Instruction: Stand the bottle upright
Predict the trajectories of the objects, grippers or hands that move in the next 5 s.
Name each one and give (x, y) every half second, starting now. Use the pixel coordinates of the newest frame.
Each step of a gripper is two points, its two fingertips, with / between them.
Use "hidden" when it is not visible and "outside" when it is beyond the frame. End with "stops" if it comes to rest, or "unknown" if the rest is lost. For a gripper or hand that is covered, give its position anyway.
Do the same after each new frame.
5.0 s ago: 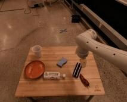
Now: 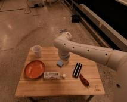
robot gripper: (66, 66)/(64, 60) (65, 66)/(63, 60) (64, 66)/(62, 61) (63, 67)/(61, 61) (62, 68)/(60, 62) (61, 73)/(59, 67) (61, 74)/(59, 68) (61, 75)/(60, 69) (62, 76)/(60, 71) (62, 77)/(61, 72) (63, 78)/(62, 73)

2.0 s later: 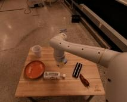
white plastic bottle: (54, 76) (54, 76) (54, 76) (54, 76) (54, 75) (54, 75) (54, 75) (54, 75) (54, 74) (55, 73) (55, 72)
robot gripper: (62, 68)/(60, 62) (61, 73)/(59, 67) (61, 74)/(59, 68) (61, 75)/(60, 69) (62, 76)/(60, 71) (62, 77)/(61, 72) (63, 78)/(62, 73) (63, 77)/(62, 72) (63, 75)/(62, 71) (64, 74)/(63, 70) (64, 73)/(63, 69)

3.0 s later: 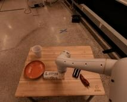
white plastic bottle: (54, 75) (54, 75) (54, 74) (55, 73) (55, 72) (56, 71) (56, 71) (56, 70) (57, 69) (57, 68) (58, 67)
robot gripper: (63, 78)/(62, 73) (63, 77)/(62, 72) (63, 75)/(62, 71) (64, 74)/(63, 70) (64, 73)/(63, 69) (65, 71)/(63, 68) (65, 70)/(64, 66) (65, 69)/(64, 65) (66, 68)/(65, 64) (66, 66)/(65, 63) (67, 65)/(65, 62)

